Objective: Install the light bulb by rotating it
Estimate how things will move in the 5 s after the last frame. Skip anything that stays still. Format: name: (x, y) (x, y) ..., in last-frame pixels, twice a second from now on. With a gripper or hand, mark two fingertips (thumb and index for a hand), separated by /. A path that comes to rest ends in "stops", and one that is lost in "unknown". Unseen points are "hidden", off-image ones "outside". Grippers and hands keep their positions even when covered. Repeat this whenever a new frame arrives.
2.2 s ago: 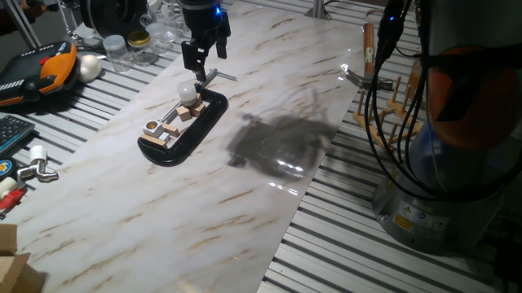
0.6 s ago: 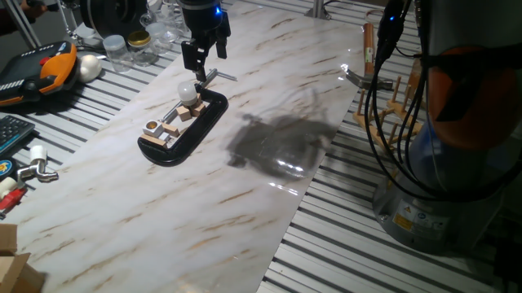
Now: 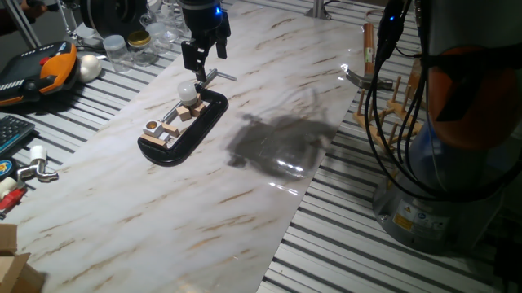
gripper: (202, 77)/(221, 57) (202, 77)/(221, 57) (204, 77)/(220, 60) (209, 75)/(216, 66) (212, 73)/(212, 73) (210, 76)/(210, 76) (208, 79)/(208, 79) (199, 71)/(199, 71) stops

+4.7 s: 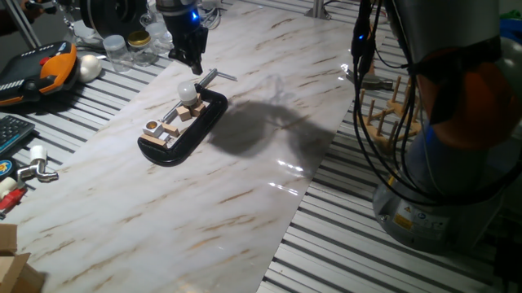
gripper: (197, 71)/(197, 71) (196, 74)/(196, 74) (197, 74)/(197, 74) (197, 74)/(197, 74) (192, 70)/(192, 70) (187, 69)/(187, 69) (184, 66)/(184, 66) stops

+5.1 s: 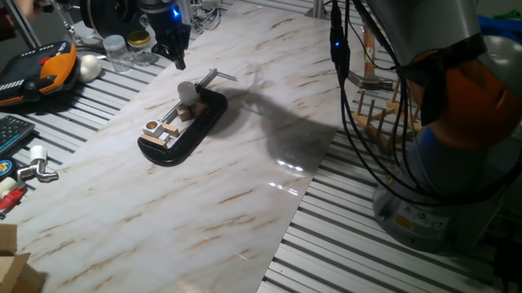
human hand: (39, 7)/(45, 2) (40, 7)/(46, 2) (40, 7)/(46, 2) (41, 8)/(47, 3) (44, 9)/(49, 5) (45, 11)/(51, 6) (46, 12)/(52, 7) (47, 13)/(52, 8) stops
gripper: (180, 67)/(180, 67) (180, 68)/(180, 68) (177, 72)/(184, 65) (176, 75)/(187, 64) (177, 77)/(188, 67) (179, 81)/(190, 71) (179, 81)/(190, 71) (180, 83)/(191, 73) (177, 84)/(193, 70) (178, 86)/(193, 72) (177, 89)/(191, 74)

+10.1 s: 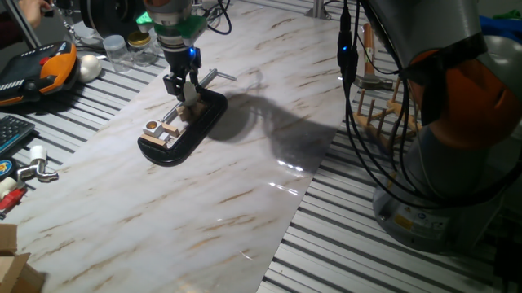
white light bulb: (188, 94) (188, 94) (188, 93) (188, 92) (184, 89) (180, 86) (175, 85) (170, 89) (168, 92) (165, 95) (162, 97)
human hand: (45, 16)/(50, 10) (45, 16)/(50, 10) (44, 15)/(49, 9) (43, 14)/(48, 8) (38, 13)/(43, 6) (32, 11)/(37, 5) (27, 10)/(32, 3) stops
gripper: (180, 98)/(192, 84) (182, 97)/(191, 86) (183, 96)/(191, 86) (182, 94)/(191, 84) (181, 90)/(189, 80) (176, 86)/(185, 76) (169, 85)/(179, 75) (163, 90)/(174, 80) (161, 93)/(171, 82) (159, 93)/(170, 83) (156, 97)/(167, 87)

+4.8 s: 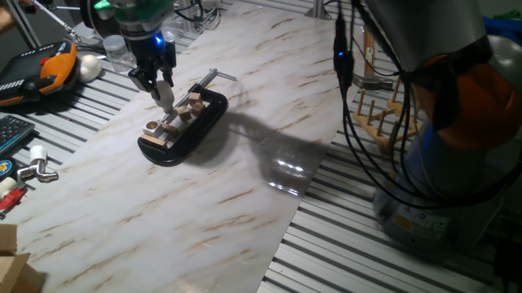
white light bulb: (163, 96) (162, 98) (162, 98) (163, 98) (161, 99) (151, 104) (149, 105) (146, 106) stops
gripper: (156, 95)/(168, 85) (156, 98)/(167, 88) (156, 99)/(167, 88) (156, 99)/(167, 88) (154, 99)/(165, 88) (144, 104)/(155, 93) (138, 107)/(150, 96) stops

